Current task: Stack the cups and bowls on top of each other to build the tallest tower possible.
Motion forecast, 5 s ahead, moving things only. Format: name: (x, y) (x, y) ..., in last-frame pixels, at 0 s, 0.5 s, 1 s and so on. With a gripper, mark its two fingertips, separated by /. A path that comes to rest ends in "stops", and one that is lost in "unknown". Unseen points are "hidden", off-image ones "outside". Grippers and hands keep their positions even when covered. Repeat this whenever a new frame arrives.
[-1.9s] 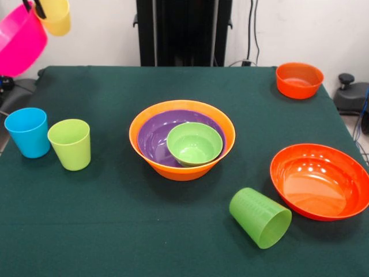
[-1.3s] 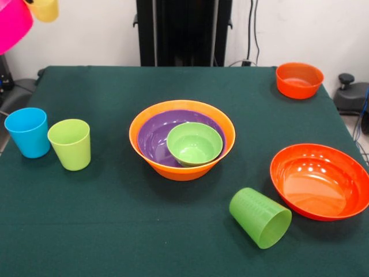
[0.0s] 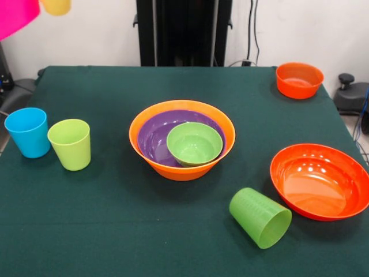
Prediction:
large pink bowl: (3, 9) (16, 16) (27, 18) (38, 14) (35, 23) (33, 39) (38, 64) (49, 73) (62, 65) (66, 54) (67, 41)
translucent yellow cup: (54, 0) (70, 6) (84, 9) (99, 6) (97, 16) (97, 34) (102, 64) (116, 73) (130, 61) (135, 49) (134, 41)
gripper: outside (52, 3)/(51, 3) (62, 1)/(62, 1) outside (77, 6)/(77, 6) (77, 27)/(77, 27) (78, 56)/(78, 56) (91, 72)/(91, 72) (110, 63)/(110, 63) (116, 47)/(115, 46) (112, 39)/(112, 39)

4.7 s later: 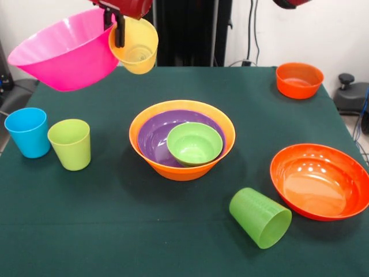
large pink bowl: (65, 49) (68, 36) (77, 27) (80, 19) (86, 36) (95, 103) (111, 109) (115, 96) (110, 88) (104, 78) (108, 77)
translucent yellow cup: (134, 45) (134, 38) (139, 31) (140, 23) (149, 38) (169, 93) (182, 97) (187, 82) (181, 75) (174, 66) (177, 64)
gripper: (115, 43)/(114, 43) (111, 34)/(111, 34) (123, 25)/(122, 25) (123, 13)/(123, 13) (130, 25)/(130, 25) (146, 92)/(146, 92) (161, 99)/(161, 99) (165, 82)/(164, 81) (159, 74)/(159, 74) (151, 61)/(150, 61) (152, 59)/(152, 59)

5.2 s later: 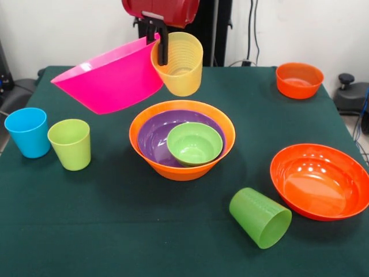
large pink bowl: (110, 76) (117, 77) (120, 79) (120, 80) (112, 93) (85, 129) stops
translucent yellow cup: (178, 63) (186, 64) (187, 66) (187, 67) (183, 85) (179, 148) (203, 146) (191, 126) (202, 128) stops
lime green cup: (70, 144) (70, 144) (70, 144) (70, 144) (57, 149) (5, 170) hidden hidden hidden hidden hidden
small green bowl: (195, 144) (195, 144) (195, 144) (195, 144) (191, 143) (181, 138) (199, 137) stops
gripper: (157, 60)/(157, 60) (163, 61)/(163, 61) (167, 65)/(167, 65) (165, 64)/(165, 63) (171, 66)/(154, 61) (170, 65)/(149, 59) (172, 65)/(150, 58) (172, 60)/(149, 54) (148, 50)/(125, 43) (74, 15)/(52, 5) (18, 30)/outside

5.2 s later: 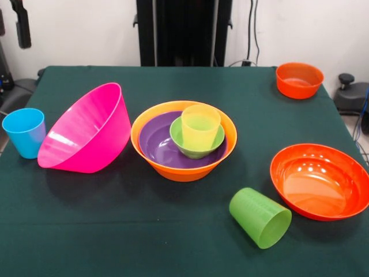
gripper: (18, 37)/outside (41, 57)/(19, 47) (76, 69)/(53, 61) (97, 89)/(73, 82) (89, 112)/(66, 105) (99, 121)/(76, 114) (105, 119)/(82, 112) (116, 119)/(93, 112) (152, 136)/(128, 129) (133, 135)/(111, 127) (117, 121)/(94, 113)

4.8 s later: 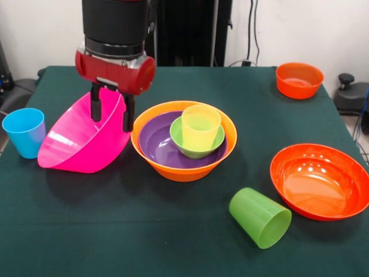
gripper: (120, 127)/(98, 119) (116, 117)/(92, 109) (106, 109)/(84, 100) (104, 78)/(84, 71) (113, 47)/(93, 42) (93, 48)/(74, 43) (80, 69)/(58, 67) (87, 81)/(63, 82) (87, 83)/(62, 84) (106, 87)/(80, 90) (123, 87)/(96, 91)

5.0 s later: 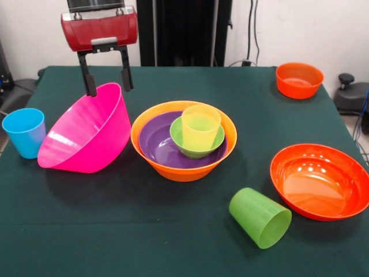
blue cup: (25, 133) (25, 133) (25, 133) (25, 133) (25, 133) (25, 133) (25, 133) (25, 133) (25, 133) (19, 133) (18, 133)
gripper: (124, 88)/(97, 91) (125, 86)/(100, 90) (126, 86)/(102, 89) (129, 88)/(107, 91) (127, 91)/(105, 93) (123, 92)/(100, 94) (124, 93)/(102, 95) (125, 95)/(104, 97) (124, 96)/(102, 98) (111, 97)/(111, 97) (112, 98)/(112, 98)

